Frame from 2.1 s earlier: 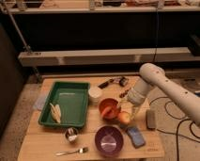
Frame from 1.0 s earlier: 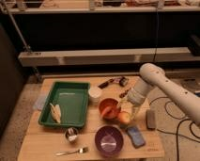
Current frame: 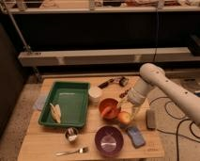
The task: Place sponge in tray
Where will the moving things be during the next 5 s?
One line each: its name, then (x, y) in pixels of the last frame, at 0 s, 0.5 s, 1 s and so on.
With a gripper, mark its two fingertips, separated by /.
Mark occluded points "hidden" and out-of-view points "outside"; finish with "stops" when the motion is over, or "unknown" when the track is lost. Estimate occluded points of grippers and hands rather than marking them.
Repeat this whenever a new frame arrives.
robot's right gripper: (130, 119)/(116, 107) (132, 117)/(118, 105) (136, 114)/(119, 104) (137, 114)/(119, 104) (141, 116)/(122, 112) (144, 116)/(127, 120) (143, 117)/(127, 123) (143, 118)/(133, 134) (146, 121)/(135, 136) (153, 134)/(144, 142) (159, 135)/(144, 143)

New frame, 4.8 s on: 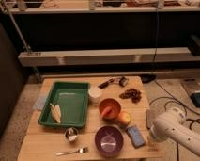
blue sponge: (136, 137) (133, 136) (130, 136) (131, 136) (131, 137) (132, 137) (132, 137) (132, 137) (132, 137) (134, 137) (140, 128)
robot's right gripper: (157, 137)/(147, 143) (156, 129)/(137, 138) (151, 126)/(132, 133) (146, 127)/(128, 135) (144, 128)/(125, 134) (142, 129)/(123, 134) (141, 129)/(122, 135) (138, 131)/(122, 135) (133, 133)/(128, 134) (133, 132)/(132, 133) (140, 124)/(139, 125)

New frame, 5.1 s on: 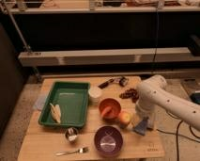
blue sponge: (142, 126) (143, 108) (131, 90) (114, 83) (107, 83) (95, 88) (79, 95) (73, 100) (72, 102) stops
white cup: (95, 95) (95, 95) (95, 95) (95, 95) (95, 95) (95, 95) (93, 98) stops
robot's right gripper: (141, 121)/(139, 122) (141, 105)/(140, 106) (130, 87)/(129, 88) (112, 79)/(111, 80) (106, 79)/(105, 80) (94, 83)/(93, 83) (75, 92)/(75, 92) (70, 95)/(67, 99) (71, 93)/(66, 103) (70, 95)/(67, 101) (72, 93)/(65, 104)

